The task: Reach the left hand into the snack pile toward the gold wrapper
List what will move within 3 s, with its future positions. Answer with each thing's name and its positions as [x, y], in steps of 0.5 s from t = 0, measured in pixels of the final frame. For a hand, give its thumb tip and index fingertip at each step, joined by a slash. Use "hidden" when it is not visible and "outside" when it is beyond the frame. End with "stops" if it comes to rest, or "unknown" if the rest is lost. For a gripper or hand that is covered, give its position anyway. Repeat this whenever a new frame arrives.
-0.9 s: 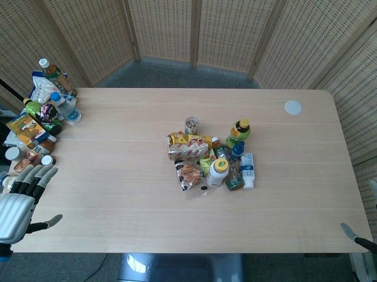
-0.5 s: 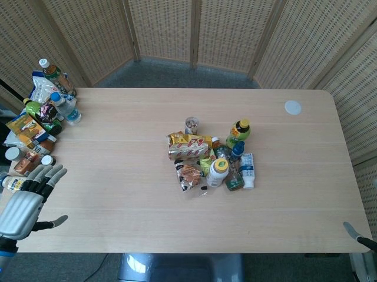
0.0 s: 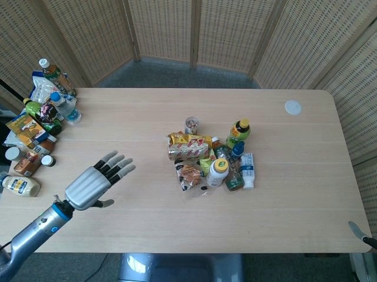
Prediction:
clear bag of brown pastry: [191, 178] [191, 178] [191, 178] [191, 179] [190, 183] [190, 174] [180, 160]
silver and red snack pack: [188, 151] [188, 151] [188, 151] [186, 152] [176, 154] [169, 147] [167, 140]
left robot hand: [113, 201]/[135, 166] [144, 197]/[170, 168] [169, 194]/[195, 168] [181, 190]/[202, 169] [186, 188]/[199, 176] [184, 181]/[198, 168] [171, 166]/[188, 148]
right robot hand: [349, 222]/[376, 180] [354, 222]/[376, 181] [359, 222]/[376, 181] [363, 221]/[376, 182] stops

